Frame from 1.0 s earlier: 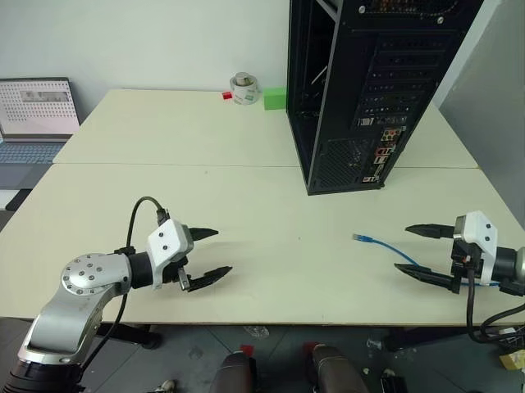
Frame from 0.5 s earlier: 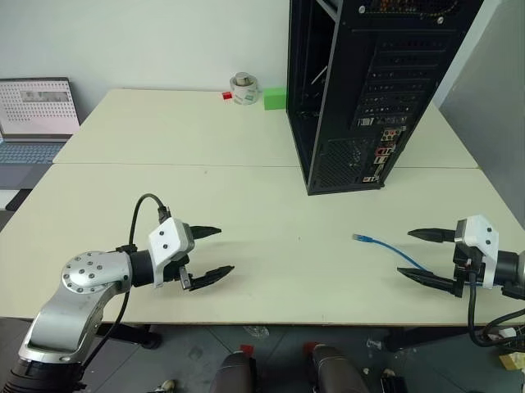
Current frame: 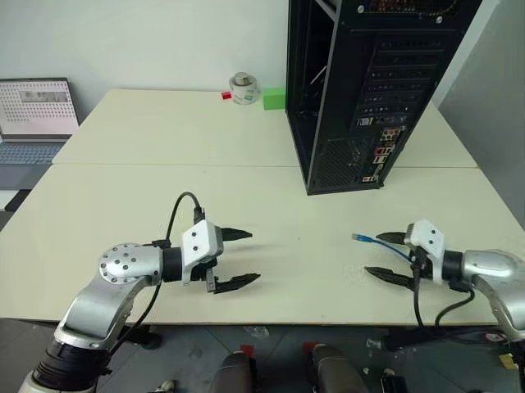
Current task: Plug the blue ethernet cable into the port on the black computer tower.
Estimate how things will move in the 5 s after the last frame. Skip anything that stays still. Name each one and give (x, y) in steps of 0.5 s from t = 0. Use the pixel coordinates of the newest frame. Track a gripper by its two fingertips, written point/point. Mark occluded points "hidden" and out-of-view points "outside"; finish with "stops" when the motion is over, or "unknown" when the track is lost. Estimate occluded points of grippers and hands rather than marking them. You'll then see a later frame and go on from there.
blue ethernet cable: (450, 279) (437, 278) (421, 277) (405, 276) (398, 273) (396, 273) (394, 273) stops
left gripper: (253, 235)/(261, 275) (263, 236)/(270, 276) (273, 237)/(279, 276) (283, 237)/(289, 276) (288, 237)/(292, 266) (291, 240)/(293, 258) (294, 243)/(294, 250) (294, 239)/(293, 245) (296, 232)/(294, 239) (297, 229)/(295, 236) (298, 228)/(295, 236)
right gripper: (376, 237)/(364, 268) (356, 233)/(347, 256) (338, 237)/(334, 250) (320, 240)/(320, 244) (314, 240)/(314, 248) (311, 239)/(311, 251) (308, 237)/(308, 255) (311, 232)/(309, 252) (305, 228)/(302, 243) (303, 227)/(301, 236) (303, 228)/(303, 233)

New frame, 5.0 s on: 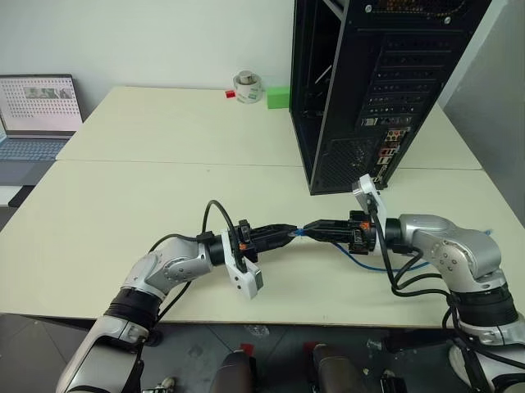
blue ethernet cable: (392, 269) (393, 267) (394, 266) (392, 270) (407, 277) (425, 255) (428, 252) (427, 251) (426, 249) (418, 245) (419, 245)
left gripper: (298, 228)/(295, 236) (297, 224)/(294, 233) (296, 223)/(294, 233) (294, 221)/(293, 237) (295, 205)/(304, 234) (315, 174)/(343, 192) (313, 170)/(336, 192) (313, 170)/(336, 191) (313, 170)/(336, 191) (313, 170)/(337, 191) (307, 168)/(329, 191)
right gripper: (303, 228)/(303, 233) (306, 226)/(304, 233) (305, 225)/(302, 233) (306, 226)/(304, 232) (337, 212)/(336, 216) (386, 166)/(381, 170) (394, 159)/(389, 162) (393, 159)/(388, 162) (392, 156)/(387, 160) (389, 155)/(384, 158) (390, 157)/(379, 162)

